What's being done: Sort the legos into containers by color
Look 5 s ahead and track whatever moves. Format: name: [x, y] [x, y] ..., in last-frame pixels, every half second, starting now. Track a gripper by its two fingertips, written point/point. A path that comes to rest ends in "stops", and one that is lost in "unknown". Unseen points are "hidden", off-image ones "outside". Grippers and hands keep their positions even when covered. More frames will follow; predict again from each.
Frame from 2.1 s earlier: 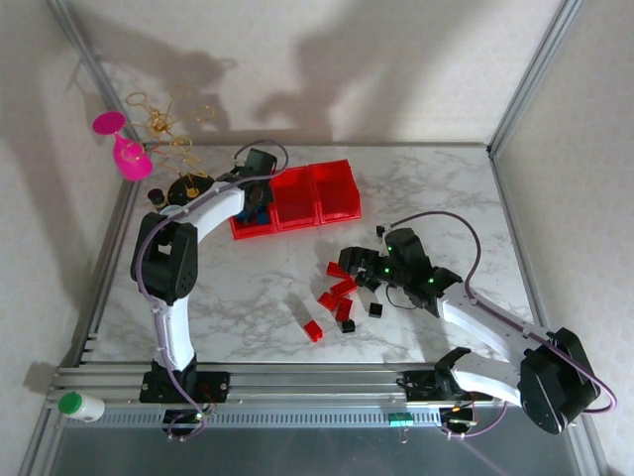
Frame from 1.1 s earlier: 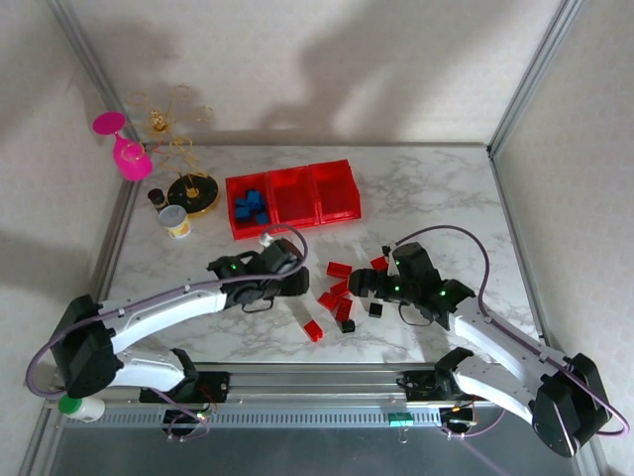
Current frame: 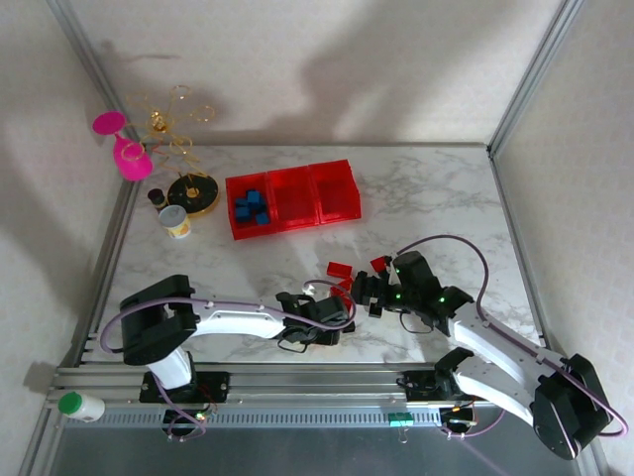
robot's left gripper: [309, 328]/[332, 331] [314, 326]/[328, 328] [313, 319]/[325, 320] [296, 249]/[308, 248] [281, 190]/[292, 186] [288, 190]/[303, 187] [287, 194]/[303, 191] [322, 250]/[342, 254] [329, 258]/[354, 264] [327, 263]/[352, 269] [329, 263]/[349, 268]
robot's right gripper: [353, 292]/[381, 297] [352, 293]/[380, 299] [349, 292]/[375, 296] [340, 274]/[366, 278] [337, 250]/[364, 256] [336, 248]/[363, 255] [343, 244]/[371, 251] [360, 266]/[388, 273] [363, 271]/[391, 279] stops

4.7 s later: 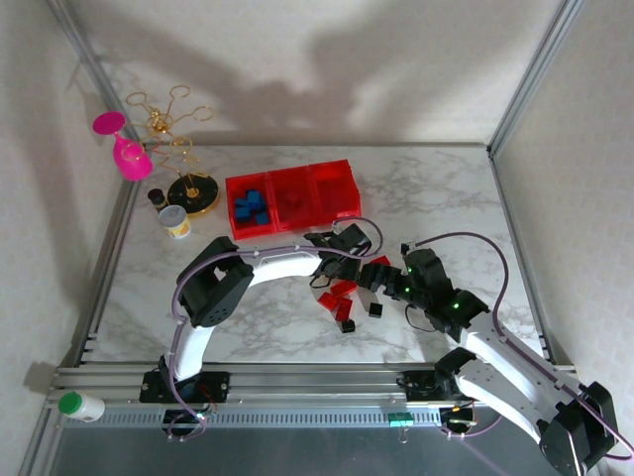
robot's left gripper: [329, 263]/[351, 269] [326, 259]/[346, 263] [291, 201]/[313, 200] [284, 176]/[304, 174] [283, 174]/[307, 172] [304, 209]/[331, 211] [324, 266]/[349, 276] [332, 281]/[356, 294] [335, 277]/[348, 284] [330, 269]/[340, 273] [308, 235]/[319, 236]
robot's right gripper: [365, 272]/[393, 281] [364, 272]/[393, 280] [353, 256]/[381, 263] [348, 251]/[377, 257] [349, 251]/[378, 257] [362, 265]/[390, 271] [373, 283]/[401, 293] [373, 284]/[402, 295] [373, 284]/[402, 294] [371, 282]/[400, 292] [363, 269]/[391, 278]

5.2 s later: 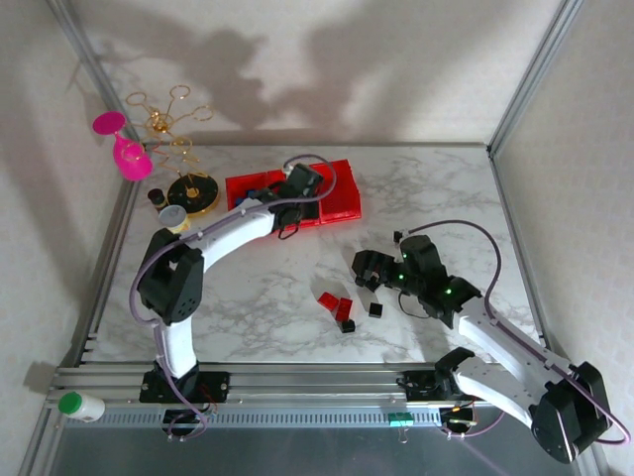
robot's left gripper: [299, 204]/[310, 204] [292, 180]/[303, 178] [289, 181]/[304, 179] [304, 224]/[322, 225] [320, 283]/[341, 290] [315, 295]/[335, 301] [318, 296]/[340, 302] [323, 296]/[344, 303] [321, 298]/[340, 304] [321, 297]/[336, 302] [300, 257]/[316, 259]
robot's right gripper: [356, 261]/[384, 270] [352, 255]/[380, 263] [350, 253]/[378, 261] [357, 261]/[385, 269] [367, 283]/[396, 292] [368, 283]/[397, 293] [368, 284]/[397, 294] [368, 284]/[397, 294] [368, 284]/[397, 294] [368, 283]/[397, 293] [362, 272]/[390, 281]

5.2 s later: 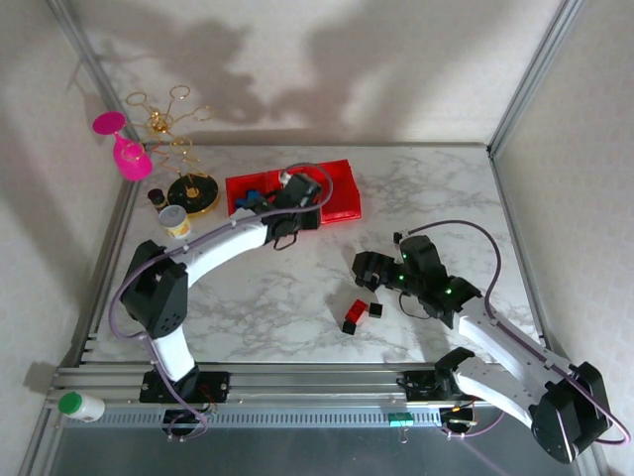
robot's left gripper: [296, 215]/[312, 214] [282, 189]/[298, 186] [285, 183]/[303, 179] [299, 204]/[320, 203] [327, 258]/[348, 263] [341, 292]/[362, 301] [346, 305]/[364, 315] [352, 307]/[361, 312] [352, 300]/[359, 303] [320, 248]/[328, 249] [299, 188]/[306, 188]
robot's right gripper: [357, 262]/[385, 271] [354, 257]/[382, 265] [353, 254]/[381, 262] [356, 254]/[384, 262] [372, 271]/[400, 282] [381, 278]/[410, 290] [385, 279]/[414, 292] [386, 279]/[415, 292] [384, 277]/[413, 290] [372, 267]/[401, 278] [362, 256]/[390, 266]

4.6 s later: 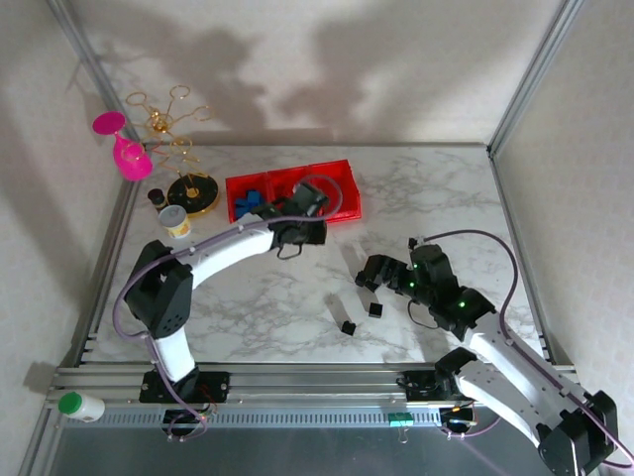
red lego brick: hidden [380, 264] [380, 264] [380, 264] [380, 264] [380, 264] hidden [371, 267] [367, 267] hidden hidden
robot's left gripper: [313, 231]/[320, 231] [294, 186]/[301, 185] [285, 182]/[299, 181] [291, 177]/[306, 176] [335, 208]/[351, 210] [364, 240]/[379, 247] [377, 251]/[393, 261] [374, 252]/[389, 261] [365, 255]/[382, 265] [358, 257]/[375, 266] [351, 251]/[366, 258]
robot's right gripper: [369, 264]/[397, 275] [362, 254]/[390, 264] [362, 254]/[390, 263] [366, 251]/[394, 262] [384, 258]/[413, 272] [399, 270]/[427, 287] stops

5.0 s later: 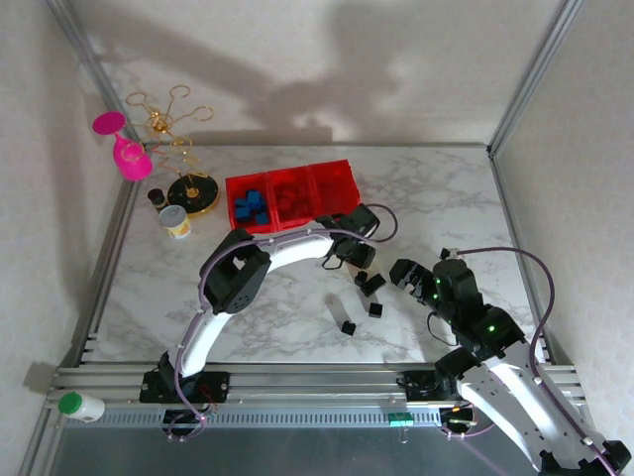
robot's left gripper: [351, 251]/[366, 258] [333, 223]/[350, 227] [287, 187]/[305, 187] [285, 183]/[306, 182] [281, 185]/[303, 184] [287, 217]/[310, 216] [296, 238]/[321, 237] stops
robot's right gripper: [397, 267]/[425, 284] [379, 260]/[408, 271] [364, 251]/[392, 258] [364, 251]/[393, 258] [367, 260]/[397, 268] [372, 280]/[398, 290] [372, 278]/[395, 287] [365, 277]/[387, 286] [373, 282]/[386, 287] [370, 277]/[384, 282] [367, 270]/[385, 277]

